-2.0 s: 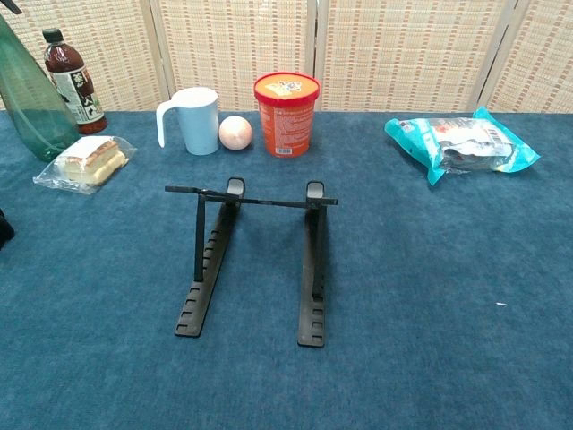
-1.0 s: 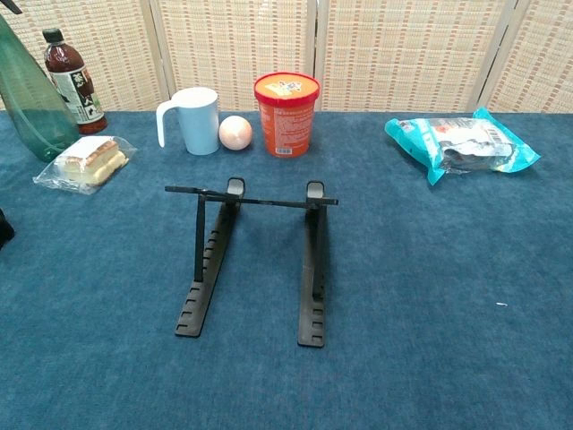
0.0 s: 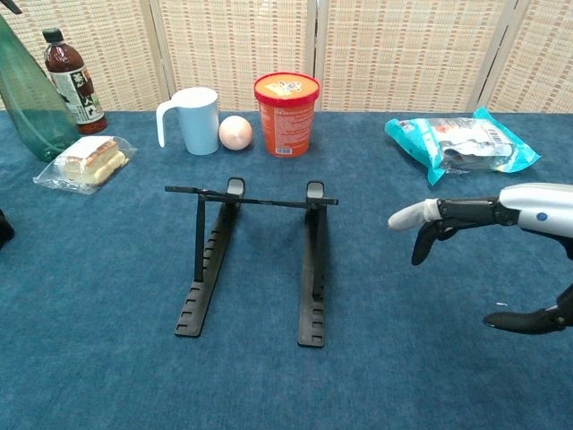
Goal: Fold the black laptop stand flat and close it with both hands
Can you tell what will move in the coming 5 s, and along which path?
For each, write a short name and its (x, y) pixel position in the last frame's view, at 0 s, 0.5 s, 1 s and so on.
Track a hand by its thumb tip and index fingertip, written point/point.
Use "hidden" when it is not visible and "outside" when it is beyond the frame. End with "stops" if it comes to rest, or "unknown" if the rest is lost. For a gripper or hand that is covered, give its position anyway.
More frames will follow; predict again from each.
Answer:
black laptop stand: (258, 249) (258, 249) (258, 245) (260, 222) (264, 198) stops
right hand: (485, 320)/(390, 223) (420, 335)/(324, 245) (363, 313)/(275, 219) (340, 250)/(265, 159) (336, 185)/(280, 100) (348, 185)/(298, 106) (359, 220)/(301, 142) (336, 227)/(283, 155) (322, 224)/(273, 155) (295, 208)/(240, 130) (240, 187)/(183, 100)

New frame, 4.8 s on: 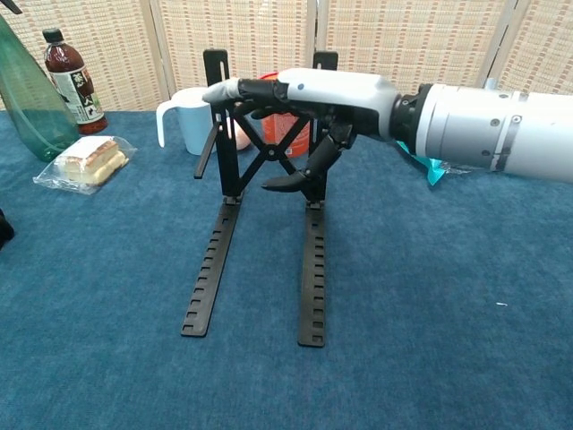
black laptop stand: (265, 193) (265, 193) (265, 193) (265, 193) (265, 193) (265, 193) (265, 193) (265, 193) (264, 201) (260, 255) (261, 261)
right hand: (264, 185)/(205, 97) (205, 189)/(150, 106) (201, 207)/(153, 133) (198, 219)/(157, 154) (200, 207)/(163, 144) (209, 168)/(168, 95) (296, 76)/(269, 1) (325, 94)/(301, 8) (339, 103)/(301, 24) (432, 105)/(336, 3) (450, 164)/(359, 27)

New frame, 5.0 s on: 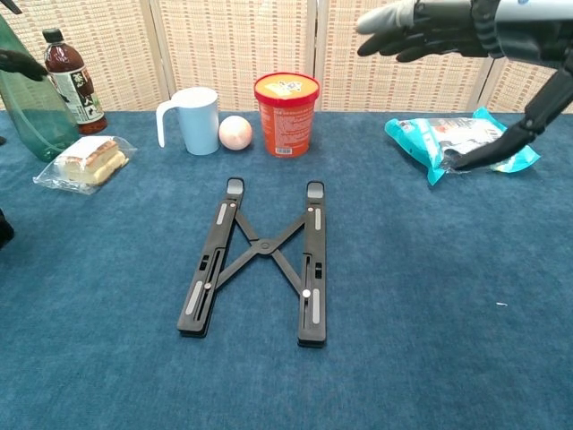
black laptop stand: (261, 261) (261, 261) (261, 261) (261, 261) (261, 261) (261, 261) (261, 261) (259, 260) (257, 258) (253, 253) (249, 247)
left hand: (4, 141)/(46, 73) (94, 176)/(136, 102) (157, 201)/(197, 127) (187, 215)/(224, 144) (198, 223)/(232, 153) (201, 226)/(233, 156) (204, 228)/(234, 159) (207, 230)/(236, 161) (211, 230)/(240, 163) (212, 226)/(247, 163) (215, 224)/(254, 164)
right hand: (450, 164)/(359, 27) (436, 222)/(333, 103) (411, 255)/(310, 152) (388, 267)/(293, 176) (366, 282)/(271, 199) (355, 286)/(263, 207) (342, 289)/(252, 216) (328, 291)/(235, 224) (315, 290)/(222, 225) (301, 288)/(208, 219) (289, 281)/(197, 209)

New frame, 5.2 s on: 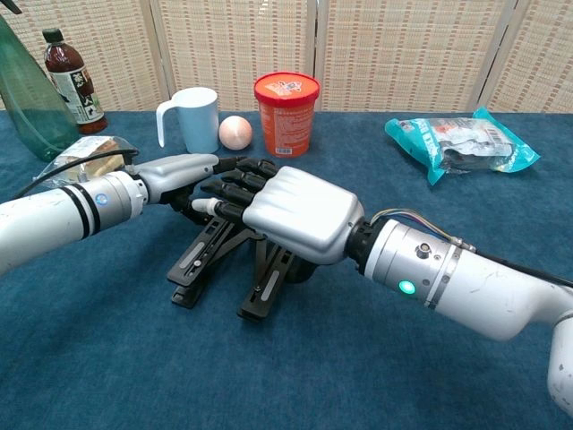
black laptop stand: (248, 245) (249, 247) (250, 251) (250, 254) (250, 254) (250, 254) (250, 254) (253, 254) stops
left hand: (217, 224)/(256, 165) (220, 229)/(255, 166) (187, 209)/(217, 139) (153, 189)/(178, 114) (135, 178)/(156, 102) (132, 177)/(151, 102) (131, 177)/(149, 102) (135, 176)/(155, 101) (137, 178)/(156, 101) (137, 175)/(157, 98) (116, 163)/(137, 82)
right hand: (285, 278)/(193, 205) (285, 278)/(193, 207) (294, 285)/(192, 215) (301, 295)/(193, 237) (300, 295)/(195, 251) (296, 290)/(196, 251) (291, 290)/(193, 250) (288, 284)/(192, 241) (279, 274)/(204, 247) (277, 267)/(176, 222) (319, 219)/(234, 146)

